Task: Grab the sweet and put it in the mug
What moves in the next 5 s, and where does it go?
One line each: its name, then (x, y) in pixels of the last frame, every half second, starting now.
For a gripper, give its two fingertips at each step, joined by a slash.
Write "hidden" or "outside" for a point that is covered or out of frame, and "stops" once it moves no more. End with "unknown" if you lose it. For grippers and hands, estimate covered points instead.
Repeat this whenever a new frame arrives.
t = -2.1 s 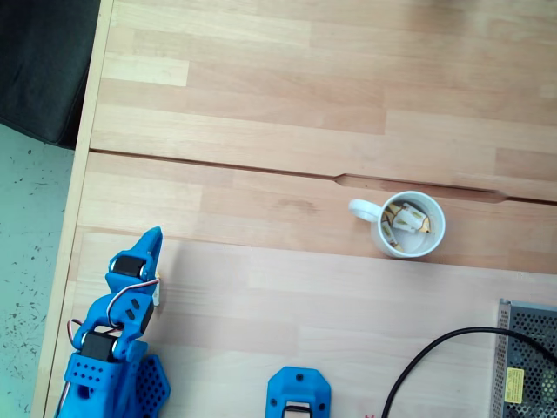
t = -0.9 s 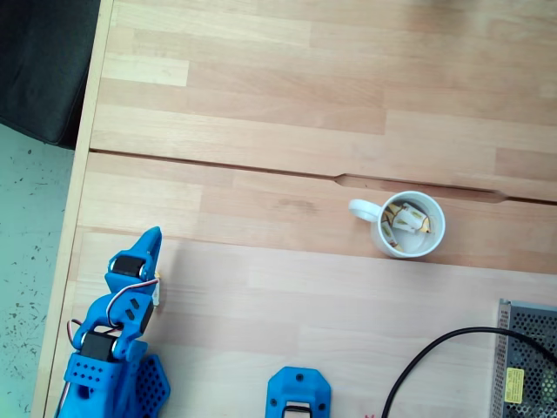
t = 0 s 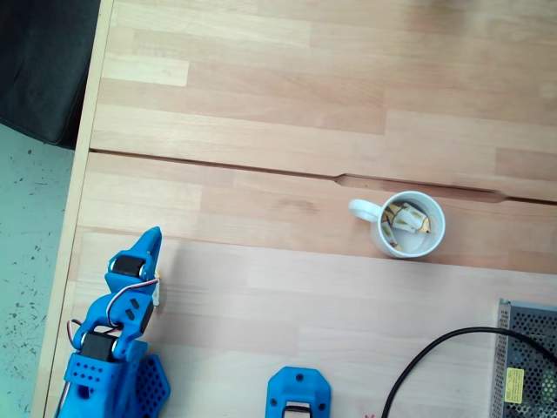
white and gold wrapped sweet: (153, 292) (153, 292) (153, 292) (153, 292) (153, 292) (153, 292) (143, 290) (125, 287) (119, 285) stops
gripper: (161, 231)/(160, 229) (161, 230)/(159, 228) (163, 227)/(161, 224) (135, 218)/(132, 215) (125, 282)/(121, 281) (151, 303)/(147, 302) (161, 291)/(157, 290) (157, 291)/(134, 282) (161, 281)/(135, 269) (152, 289)/(129, 273) (132, 283)/(110, 264)

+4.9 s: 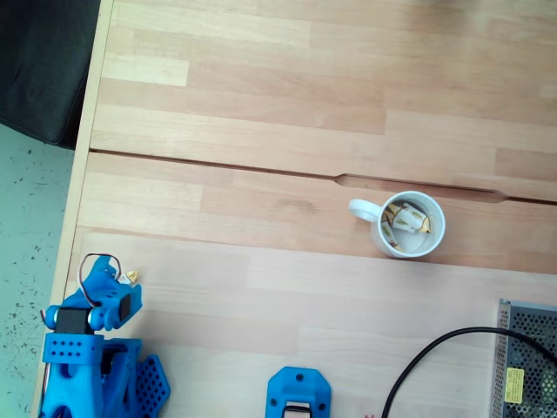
white and gold wrapped sweet: (118, 284) (118, 284) (118, 284) (118, 284) (123, 287) (128, 289) (134, 248) (177, 227) (258, 229) (334, 230) (389, 232)
gripper: (137, 283)/(115, 263) (121, 290)/(97, 273) (124, 298)/(101, 281) (131, 291)/(109, 273) (132, 294)/(121, 285) (133, 292)/(127, 288) (138, 241)/(133, 236) (181, 221)/(177, 214) (266, 228)/(264, 221) (347, 235)/(346, 227) (394, 232)/(394, 224)

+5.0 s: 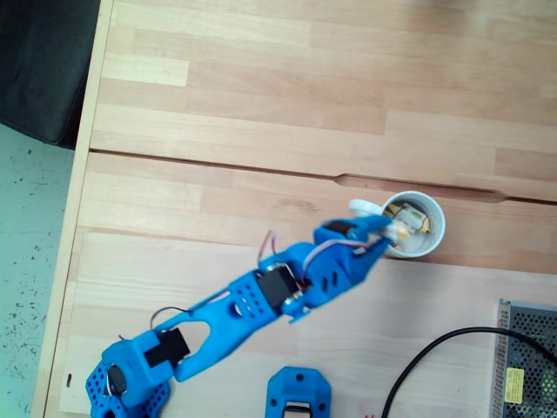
white and gold wrapped sweet: (389, 232) (418, 252) (418, 249) (402, 223) (407, 233) (407, 240) stops
gripper: (394, 232)/(394, 224) (424, 252)/(425, 245) (425, 248)/(425, 241) (407, 220)/(406, 213) (418, 240)/(418, 230) (419, 241)/(419, 228) (370, 242)/(369, 239) (245, 239)/(244, 236) (173, 262)/(171, 259) (161, 248)/(159, 246) (162, 248)/(159, 246)

